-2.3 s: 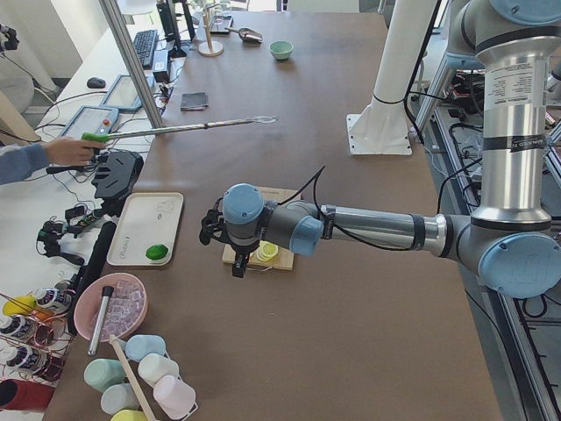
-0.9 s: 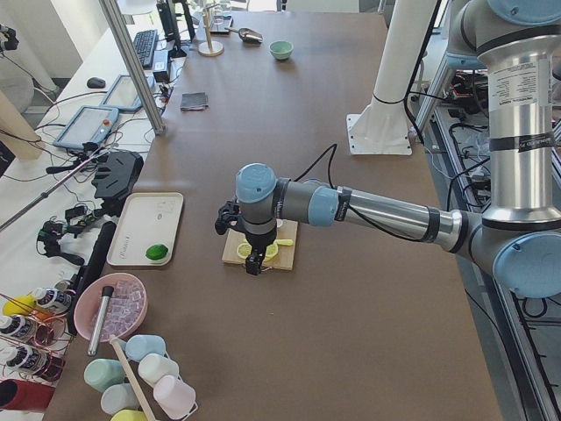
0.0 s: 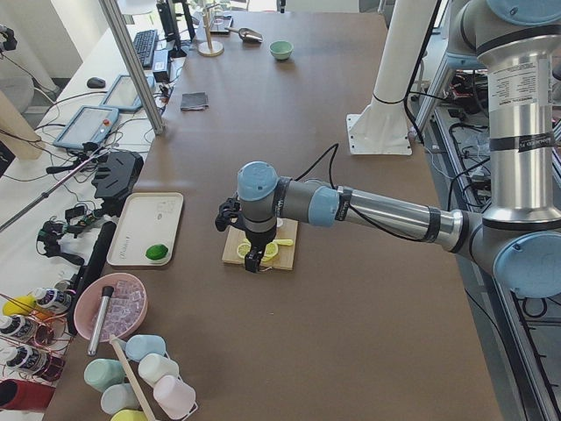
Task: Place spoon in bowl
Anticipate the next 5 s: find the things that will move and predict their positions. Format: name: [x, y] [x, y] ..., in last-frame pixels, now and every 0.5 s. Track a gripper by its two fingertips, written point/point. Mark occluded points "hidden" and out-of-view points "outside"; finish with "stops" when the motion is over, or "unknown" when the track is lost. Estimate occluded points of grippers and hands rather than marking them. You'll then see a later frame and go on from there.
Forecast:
white spoon: [268, 221] [268, 221] [268, 221] [268, 221] [268, 221] [268, 221] [268, 221] [268, 221] [268, 221] [269, 218] [271, 203]
green bowl: [281, 50] [281, 50] [281, 50] [281, 50] [280, 50] [278, 52] [272, 62] [278, 85] [283, 105] [288, 116] [291, 124]
left gripper: [251, 272]/[252, 268] [249, 250]/[250, 246] [247, 229]/[248, 226] [246, 225]/[247, 222] [244, 228]/[245, 224] [242, 229]/[243, 225] [245, 224]/[246, 220] [248, 224]/[249, 219] [251, 223]/[252, 218] [253, 218]/[253, 215] [257, 203]/[257, 200]
right gripper: [282, 13]/[282, 11] [278, 25]/[278, 23] [275, 36]/[275, 33] [276, 43]/[276, 40] [277, 44]/[277, 42] [276, 47]/[276, 44] [272, 58]/[272, 55] [278, 80]/[278, 77] [284, 100]/[284, 97] [289, 110]/[289, 108] [290, 111]/[290, 108]

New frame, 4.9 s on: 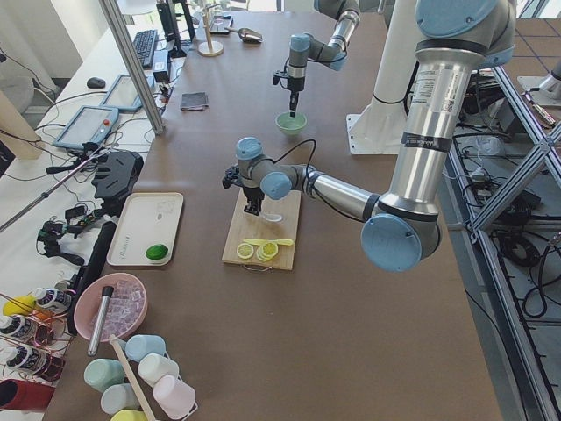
white spoon: [269, 216] [275, 173] [281, 131] stops
left gripper: [254, 215]/[254, 212] [264, 173]/[264, 170] [273, 130]/[273, 128] [271, 126]/[271, 123] [267, 128]/[266, 125] [239, 165]/[236, 162] [222, 223]/[218, 219] [227, 263]/[224, 259] [239, 284]/[237, 281] [246, 294]/[244, 290] [249, 297]/[248, 293]
right gripper: [293, 118]/[293, 115] [285, 94]/[285, 91] [277, 71]/[277, 68] [274, 62]/[274, 59] [273, 56]/[273, 54] [273, 38]/[273, 36] [275, 22]/[275, 19] [278, 16]/[278, 14] stops

